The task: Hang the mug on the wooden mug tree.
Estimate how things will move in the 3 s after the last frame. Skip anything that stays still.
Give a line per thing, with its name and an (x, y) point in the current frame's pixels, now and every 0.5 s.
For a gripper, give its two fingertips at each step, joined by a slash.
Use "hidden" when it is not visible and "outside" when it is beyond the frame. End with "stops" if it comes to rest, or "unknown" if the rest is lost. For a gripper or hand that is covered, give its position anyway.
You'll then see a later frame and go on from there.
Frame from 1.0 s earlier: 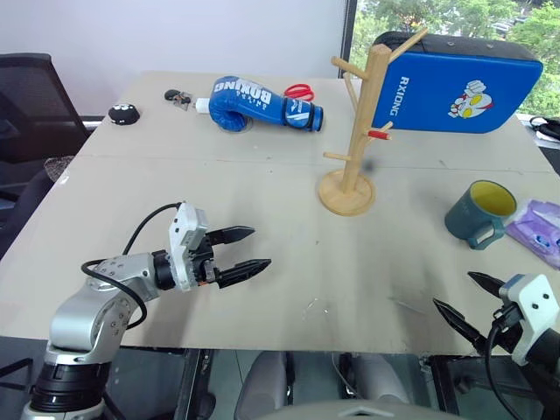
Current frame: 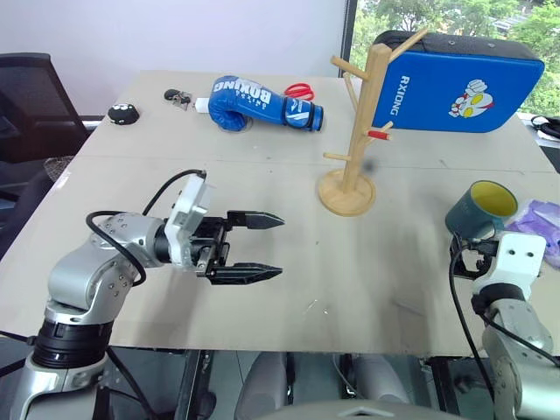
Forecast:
teal mug with yellow interior: (480, 214) (476, 214) (471, 214) (445, 194) (396, 165) (363, 152) (370, 162)
left gripper: (284, 222)/(283, 270) (285, 216)/(285, 264) (284, 210)/(287, 258) (254, 208)/(262, 247) (227, 213)/(233, 249) (206, 194)/(217, 229) (221, 195)/(237, 227)
right gripper: (502, 230)/(466, 233) (499, 224)/(478, 227) (499, 220)/(490, 223) (475, 179)/(470, 186) (418, 136)/(416, 144) (381, 128)/(379, 136) (416, 147)/(402, 167)

